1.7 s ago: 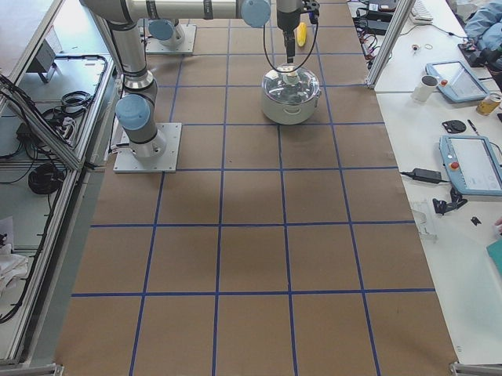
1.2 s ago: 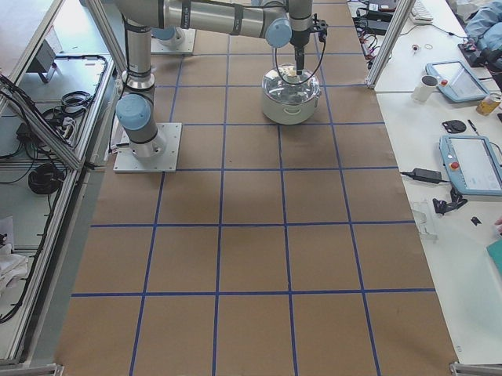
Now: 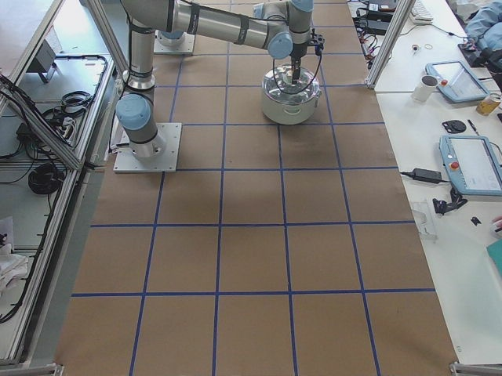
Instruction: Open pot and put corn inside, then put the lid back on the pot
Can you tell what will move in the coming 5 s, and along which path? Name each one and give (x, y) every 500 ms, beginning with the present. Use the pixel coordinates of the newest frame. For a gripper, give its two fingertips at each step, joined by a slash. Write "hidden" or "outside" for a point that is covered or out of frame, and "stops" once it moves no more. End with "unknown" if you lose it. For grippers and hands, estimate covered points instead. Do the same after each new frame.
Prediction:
glass pot lid: (291, 83) (293, 81) (295, 79) (295, 92) (294, 109) (294, 126) (293, 130) stops
yellow corn cob: hidden hidden hidden hidden hidden hidden hidden hidden (303, 23) (297, 44) (290, 65)
right gripper: (295, 81)/(294, 74) (297, 77)/(297, 71) (300, 74)/(299, 69) (301, 88)/(300, 83) (301, 105)/(301, 100) (302, 122)/(301, 117) (300, 127)/(300, 121) stops
left gripper: outside outside outside outside outside (295, 33)/(309, 33) (298, 31)/(307, 31) (299, 23)/(308, 23) (298, 22)/(307, 22) (292, 42)/(301, 43) (286, 62)/(296, 63)

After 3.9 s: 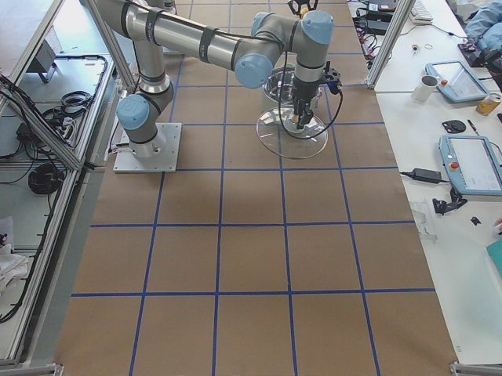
glass pot lid: (293, 132) (293, 131) (293, 131) (293, 131) (293, 130) (296, 121) (299, 108) (300, 90) (300, 78) (296, 78) (292, 78)
yellow corn cob: (304, 18) (298, 39) (292, 59) (289, 76) (287, 89) (289, 92) stops
right gripper: (300, 128)/(300, 123) (300, 128)/(300, 123) (300, 128)/(300, 122) (300, 127)/(300, 122) (300, 127)/(300, 121) (304, 117)/(303, 112) (306, 103)/(305, 98) (305, 86)/(304, 81) (304, 73)/(304, 68) (301, 74)/(300, 69) (297, 74)/(296, 69)
left gripper: (300, 16)/(308, 16) (294, 37)/(303, 37) (288, 57)/(297, 58) (283, 71)/(295, 72) (280, 80)/(296, 81) outside outside outside outside outside outside

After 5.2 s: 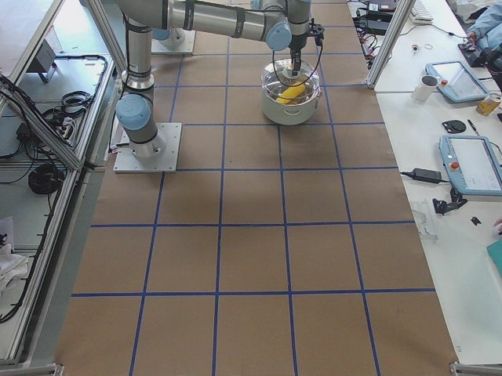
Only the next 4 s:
right gripper: (296, 74)/(295, 70) (296, 77)/(295, 72) (296, 79)/(295, 74) (296, 81)/(295, 73) (299, 78)/(298, 69) (300, 68)/(299, 61) (294, 61)/(293, 54) (288, 54)/(287, 47) (285, 51)/(284, 43)

